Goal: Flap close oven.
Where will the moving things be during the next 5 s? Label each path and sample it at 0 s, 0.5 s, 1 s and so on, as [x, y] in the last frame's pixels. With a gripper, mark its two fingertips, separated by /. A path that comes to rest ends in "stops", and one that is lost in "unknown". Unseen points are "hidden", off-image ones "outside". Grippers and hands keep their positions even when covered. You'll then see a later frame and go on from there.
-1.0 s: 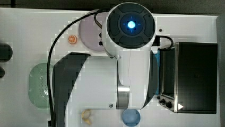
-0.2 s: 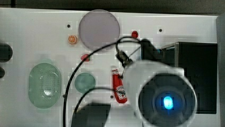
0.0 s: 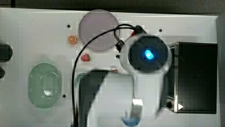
oven door with blue lining: hidden [149, 72] [149, 72] [149, 72] [149, 72] [149, 72] [150, 72] [153, 72] [160, 72] [164, 72] [165, 72]
gripper: [137, 66]/[122, 50] [134, 65]/[120, 58] [140, 57]/[127, 54] [146, 54]/[135, 54] [145, 57]/[137, 59] [143, 55]/[141, 56] [144, 56]/[141, 56] [152, 54]/[148, 54] [171, 52]/[165, 51] [173, 52]/[168, 51] [173, 52]/[166, 51]

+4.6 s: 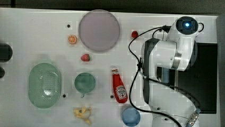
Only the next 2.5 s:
gripper: [173, 52]/[167, 51] [173, 52]/[165, 51] [173, 53]/[156, 51] [169, 58]/[150, 54] [154, 56]/[133, 41] [135, 78]/[116, 59]

